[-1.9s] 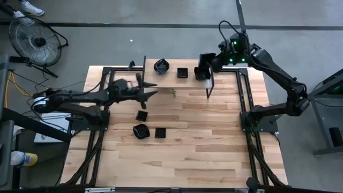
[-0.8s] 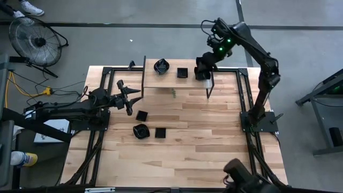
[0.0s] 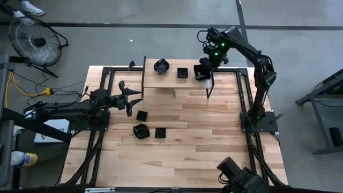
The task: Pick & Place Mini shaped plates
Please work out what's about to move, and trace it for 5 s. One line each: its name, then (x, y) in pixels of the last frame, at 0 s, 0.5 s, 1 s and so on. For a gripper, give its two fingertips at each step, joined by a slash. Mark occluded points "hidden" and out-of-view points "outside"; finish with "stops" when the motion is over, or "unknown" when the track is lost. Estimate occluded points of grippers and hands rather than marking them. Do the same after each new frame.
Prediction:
robot's left gripper: (142, 93)/(143, 99) (142, 93)/(143, 99) (142, 93)/(143, 99) (142, 93)/(143, 99) (142, 94)/(144, 100) (142, 102)/(141, 108) (140, 115)/(138, 121) (139, 131)/(136, 136) (138, 135)/(135, 140) (139, 132)/(135, 136) (139, 131)/(135, 134)
robot's right gripper: (208, 73)/(208, 73) (209, 73)/(210, 73) (209, 73)/(210, 72) (215, 68)/(217, 67) (220, 61)/(222, 59) (212, 70)/(213, 68) (209, 80)/(210, 78) (208, 82)/(209, 80) stops

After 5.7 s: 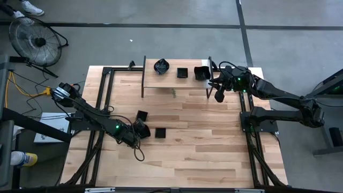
black rounded mini plate: (142, 131) (144, 131) (146, 130) (150, 127) (154, 117) (157, 92) (155, 62) (155, 55) (159, 62) (161, 65) (161, 66)
robot's left gripper: (138, 130)/(135, 132) (137, 131)/(137, 131) (139, 132)/(139, 132) (143, 129)/(143, 129) (147, 116)/(147, 116) (153, 93)/(153, 93) (152, 66)/(152, 66) (156, 62)/(156, 62) (157, 65)/(157, 65) (160, 70)/(160, 70) (159, 70)/(159, 70)

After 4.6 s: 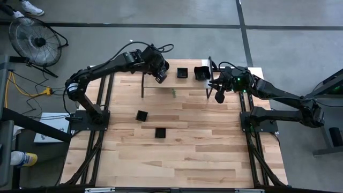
robot's left gripper: (160, 70)/(160, 70) (159, 71)/(159, 71) (160, 70)/(160, 70) (160, 69)/(161, 70) (155, 66)/(156, 69) (138, 82)/(139, 85) (131, 105)/(133, 108) (132, 112)/(134, 115) (136, 114)/(137, 115) stops

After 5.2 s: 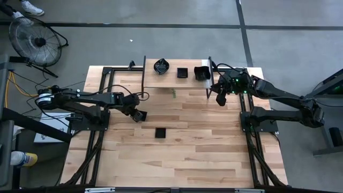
black square mini plate: (141, 116) (141, 116) (143, 116) (147, 115) (153, 112) (161, 106) stops
robot's left gripper: (137, 113)/(138, 115) (138, 113)/(138, 113) (141, 112)/(141, 112) (145, 110)/(145, 110) (151, 108)/(151, 108) (157, 102)/(157, 102) (160, 100)/(160, 100) stops
robot's right gripper: (209, 89)/(210, 87) (209, 89)/(210, 87) (209, 89)/(210, 87) (209, 89)/(210, 87) (201, 96)/(201, 94) (203, 104)/(204, 102) (187, 124)/(187, 122) (170, 118)/(168, 117) (168, 111)/(166, 110) (168, 106)/(166, 104) (167, 105)/(166, 104)

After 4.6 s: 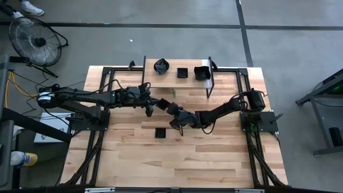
black square mini plate: (163, 104) (163, 105) (163, 104) (163, 104) (165, 99) (173, 85) (178, 73) (179, 67) hidden hidden hidden
robot's left gripper: (160, 101)/(160, 101) (160, 101)/(160, 101) (160, 101)/(160, 101) (160, 100)/(160, 101) (147, 85)/(149, 91) (144, 89)/(145, 95) (145, 91)/(146, 97) (147, 94)/(147, 100) (146, 96)/(146, 102) stops
robot's right gripper: (168, 105)/(166, 104) (167, 105)/(166, 105) (167, 106)/(167, 106) (167, 106)/(167, 106) (169, 103)/(169, 103) (176, 87)/(176, 87) (181, 79)/(181, 79) (183, 70)/(183, 70) (182, 68)/(182, 67) (183, 73)/(183, 73) (184, 75)/(184, 74)

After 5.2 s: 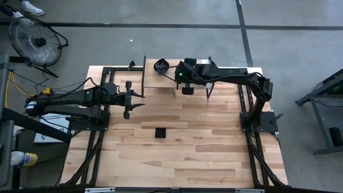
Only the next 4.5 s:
robot's left gripper: (145, 98)/(145, 104) (145, 98)/(145, 104) (145, 98)/(145, 104) (144, 100)/(143, 106) (147, 111)/(146, 117) (148, 127)/(145, 131) (156, 128)/(152, 129) (156, 130)/(152, 131) (158, 134)/(155, 134) (158, 134)/(157, 134)
robot's right gripper: (184, 76)/(184, 76) (184, 76)/(184, 75) (184, 76)/(184, 75) (182, 81)/(183, 78) (191, 97)/(191, 94) (199, 113)/(199, 110) (199, 123)/(198, 120) stops

